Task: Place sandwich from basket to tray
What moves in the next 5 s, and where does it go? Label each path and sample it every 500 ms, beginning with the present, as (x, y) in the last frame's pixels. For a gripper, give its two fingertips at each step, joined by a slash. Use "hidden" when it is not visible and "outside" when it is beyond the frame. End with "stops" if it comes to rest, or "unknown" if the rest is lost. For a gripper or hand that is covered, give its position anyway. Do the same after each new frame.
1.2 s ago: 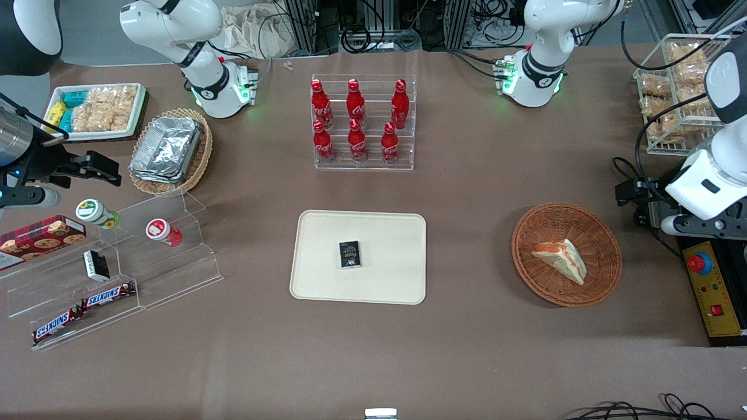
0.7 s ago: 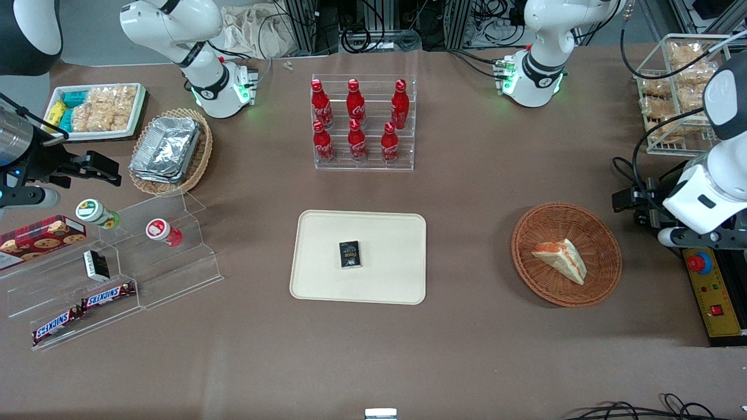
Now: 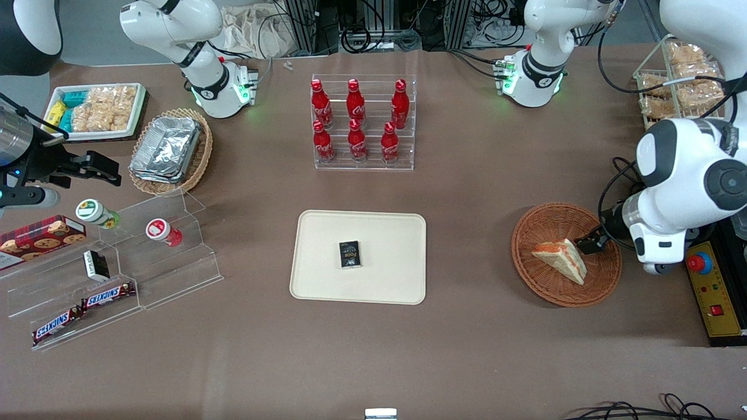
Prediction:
triangular sandwich: (563, 259) (563, 259) (563, 259) (563, 259) (565, 260) (568, 261) (548, 258) (530, 254) hidden hidden hidden
gripper: (585, 249)/(608, 223) (587, 263)/(601, 233) (577, 271)/(588, 242) (567, 272)/(579, 243) (565, 267)/(572, 248) (574, 268)/(577, 259) (587, 261)/(591, 255) (518, 255)/(524, 252) (434, 246)/(440, 244) (410, 249)/(415, 249) (399, 256)/(421, 252)

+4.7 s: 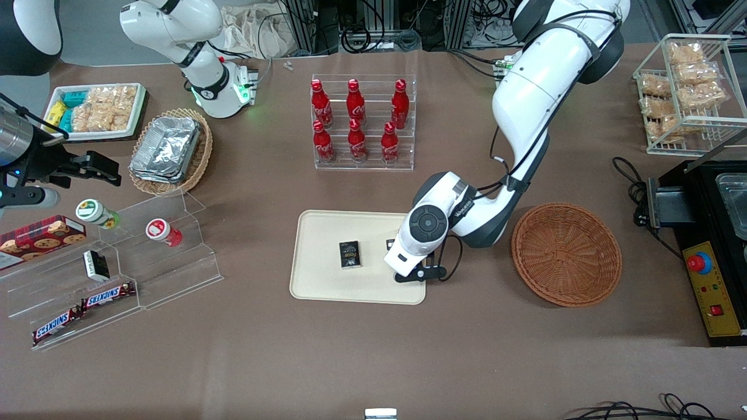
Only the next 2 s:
gripper: (405, 252)/(414, 251) (396, 261)/(426, 256) (466, 263)/(503, 251) (535, 218)/(574, 204) (572, 206)/(613, 192)

